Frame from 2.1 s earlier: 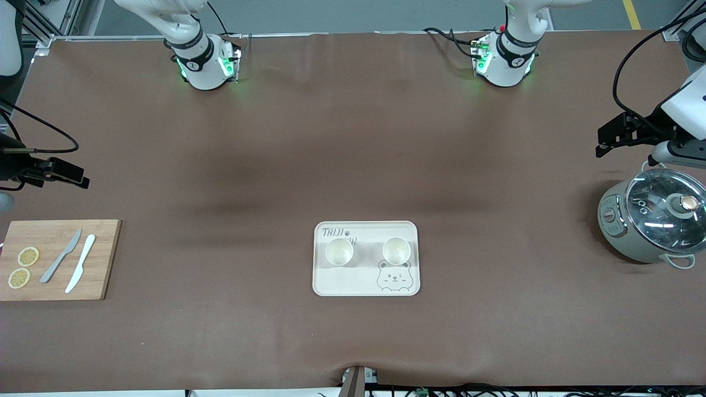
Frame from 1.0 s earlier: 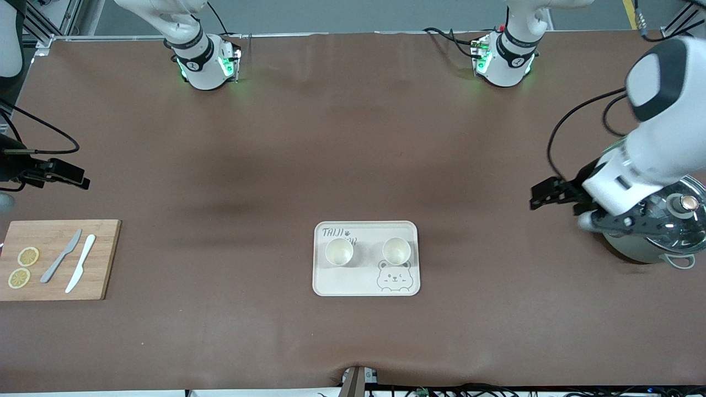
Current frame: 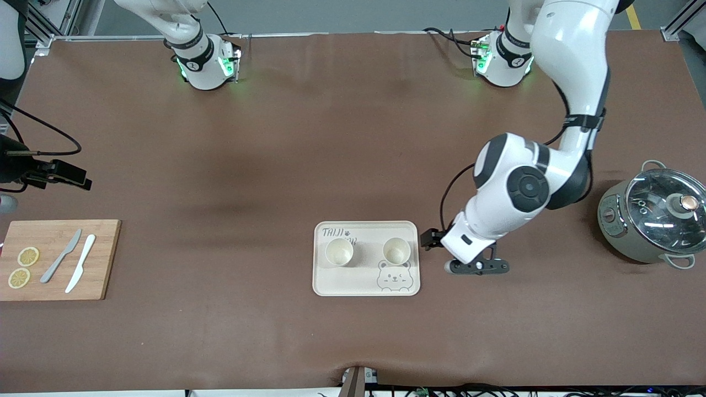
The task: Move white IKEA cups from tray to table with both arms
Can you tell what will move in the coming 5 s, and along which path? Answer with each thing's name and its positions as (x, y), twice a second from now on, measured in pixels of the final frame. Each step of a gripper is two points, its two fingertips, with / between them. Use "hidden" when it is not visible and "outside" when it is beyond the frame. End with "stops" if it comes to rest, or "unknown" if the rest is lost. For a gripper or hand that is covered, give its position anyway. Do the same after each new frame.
white cup: (397, 250) (397, 250) (397, 250) (397, 250) (397, 250) (397, 250) (397, 250) (402, 245) (425, 227) (460, 204) (504, 174)
robot's left gripper: (427, 247)/(461, 247) (407, 250)/(439, 249) (401, 253)/(431, 252) (396, 251)/(426, 251) (391, 252)/(420, 252) (396, 255)/(414, 253) (404, 255)/(405, 255) (409, 250)/(410, 250) (434, 229)/(435, 228) (472, 204)/(474, 204) (520, 176)/(521, 176)
robot's right gripper: (48, 185)/(89, 186) (46, 185)/(87, 187) (49, 186)/(90, 187) (82, 205)/(122, 203) (170, 222)/(206, 230) (251, 230)/(284, 240) (287, 235)/(318, 244) (301, 237)/(332, 245) (307, 238)/(337, 245) (313, 239)/(342, 245) (311, 243)/(340, 249)

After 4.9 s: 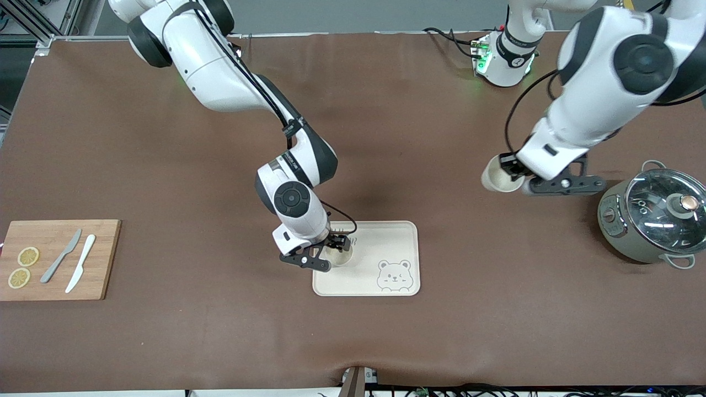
white cup: (340, 251) (340, 251) (340, 251) (339, 251) (337, 250) (331, 250) (294, 239) (204, 222) (147, 219) (158, 230) (169, 238)
white cup: (502, 174) (514, 171) (523, 168) (519, 172) (516, 182) (514, 187) stops
robot's left gripper: (510, 179)/(512, 179) (544, 167)/(545, 167) (530, 174)/(531, 174) (528, 179)/(529, 179) (524, 188)/(525, 188) (523, 192)/(524, 192) (521, 195)/(522, 196) (510, 193)/(529, 196) (507, 191)/(535, 195) (516, 190)/(545, 195) (519, 189)/(548, 194)
robot's right gripper: (311, 242)/(341, 248) (311, 245)/(340, 251) (312, 246)/(340, 252) (321, 249)/(333, 251) (327, 250)/(328, 250) (324, 253)/(325, 254) (283, 240)/(284, 240) (194, 225)/(196, 225) (137, 225)/(138, 224) (150, 237)/(151, 237) (164, 246)/(165, 246)

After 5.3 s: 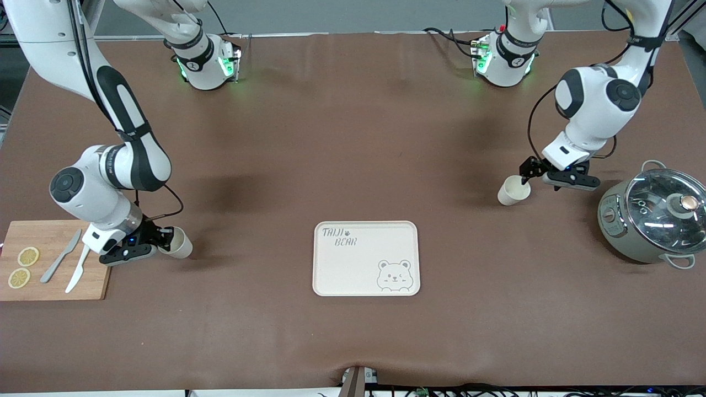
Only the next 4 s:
robot's left gripper: (524, 183)/(554, 188) (539, 172)/(571, 178) (547, 177)/(583, 181) (523, 177)/(563, 181) (508, 183)/(549, 189) (531, 168)/(577, 175) (556, 146)/(605, 152) (568, 132)/(618, 139) (586, 134)/(637, 140)
robot's right gripper: (167, 249)/(168, 248) (170, 253)/(171, 252) (170, 254)/(172, 253) (158, 258)/(180, 252) (146, 260)/(176, 252) (121, 254)/(154, 246) (73, 213)/(113, 207) (34, 169)/(79, 166) (32, 167)/(76, 167)

